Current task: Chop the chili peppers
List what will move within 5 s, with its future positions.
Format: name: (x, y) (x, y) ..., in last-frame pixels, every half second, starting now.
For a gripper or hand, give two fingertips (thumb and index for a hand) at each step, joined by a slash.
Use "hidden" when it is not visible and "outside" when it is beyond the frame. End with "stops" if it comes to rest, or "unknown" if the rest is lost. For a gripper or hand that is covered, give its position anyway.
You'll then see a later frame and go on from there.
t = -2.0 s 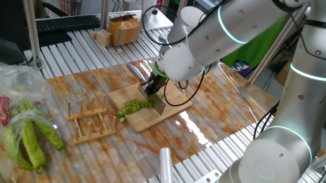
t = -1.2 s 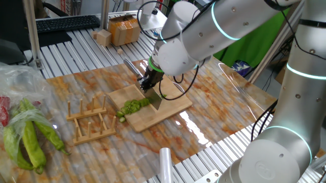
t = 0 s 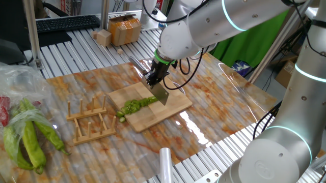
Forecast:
steel cleaver: (151, 85) (152, 85) (152, 87) (151, 89) (150, 90) (151, 90) (151, 91) (150, 93) (147, 92) stops
gripper: (150, 87)/(150, 87) (150, 88)/(151, 88) (151, 89)/(151, 89) (149, 93)/(149, 93) (149, 93)/(149, 93) (150, 93)/(150, 93) (150, 94)/(150, 94) (150, 95)/(150, 95) (146, 94)/(147, 93) stops

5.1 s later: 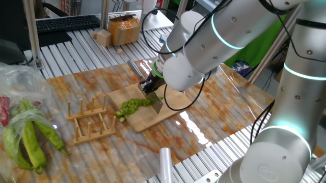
steel cleaver: (147, 92) (147, 92) (147, 92) (147, 90) (148, 88) (149, 87) (151, 86) (152, 87) (152, 88) (152, 90) (151, 92)

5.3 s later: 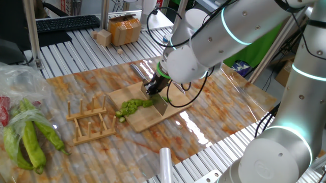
steel cleaver: (151, 94) (152, 90) (154, 86) (157, 82) (165, 74) (169, 70) (169, 68) (168, 64) (169, 60) stops
green chili pepper end: (163, 100) (163, 100) (164, 100) (164, 100) (164, 100) (164, 100) (164, 100) (163, 99) (160, 98) (158, 96) (157, 96)
human hand: outside outside outside outside (70, 15)/(75, 22) (111, 43)/(113, 52) (122, 62)/(127, 70) (140, 77)/(145, 85) (151, 87)/(157, 94) (155, 91)/(160, 97) (135, 60)/(138, 66)
gripper: (149, 97)/(149, 97) (150, 95)/(150, 95) (152, 91)/(152, 91) (155, 84)/(155, 84) (164, 75)/(165, 75) (167, 73)/(167, 73) (167, 69)/(168, 69) (166, 67)/(166, 66) (166, 63)/(166, 63) stops

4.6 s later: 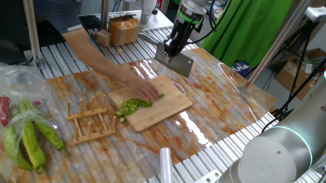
steel cleaver: (170, 58) (171, 57) (171, 57) (165, 57) (160, 59) (158, 62) (156, 66) (157, 71) (159, 78) (159, 83) (159, 84)
human hand: (154, 91)/(159, 96) (132, 57)/(135, 62) (104, 25)/(107, 31) outside outside outside outside outside outside outside outside
gripper: (166, 62)/(167, 62) (167, 61)/(167, 61) (168, 60)/(168, 60) (162, 61)/(162, 61) (156, 63)/(156, 63) (153, 65)/(154, 65) (154, 68)/(154, 68) (154, 74)/(154, 74) (157, 79)/(157, 79) (158, 85)/(158, 85) (157, 87)/(158, 87)

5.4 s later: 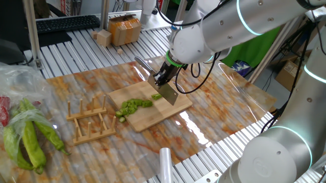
steel cleaver: (159, 85) (160, 85) (160, 86) (160, 86) (158, 91) (157, 91) (156, 91) (155, 91) (154, 90) stops
gripper: (157, 87)/(157, 87) (157, 88)/(158, 88) (158, 88)/(158, 88) (158, 89)/(158, 89) (156, 93)/(156, 93) (155, 93)/(155, 93) (154, 94)/(154, 94) (153, 93)/(154, 93) (154, 93)/(154, 93) (154, 94)/(154, 94) (150, 94)/(150, 94)

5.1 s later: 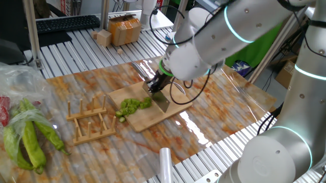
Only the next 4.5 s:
steel cleaver: (152, 92) (152, 90) (154, 87) (159, 86) (161, 85) (162, 85) (160, 90) (161, 90) (159, 90) (158, 89)
gripper: (152, 93)/(152, 93) (151, 92)/(151, 92) (153, 89)/(153, 89) (157, 88)/(157, 88) (159, 88)/(160, 88) (160, 89)/(160, 89) (159, 93)/(159, 93) (159, 93)/(159, 93) (159, 94)/(159, 94) (156, 92)/(157, 92)

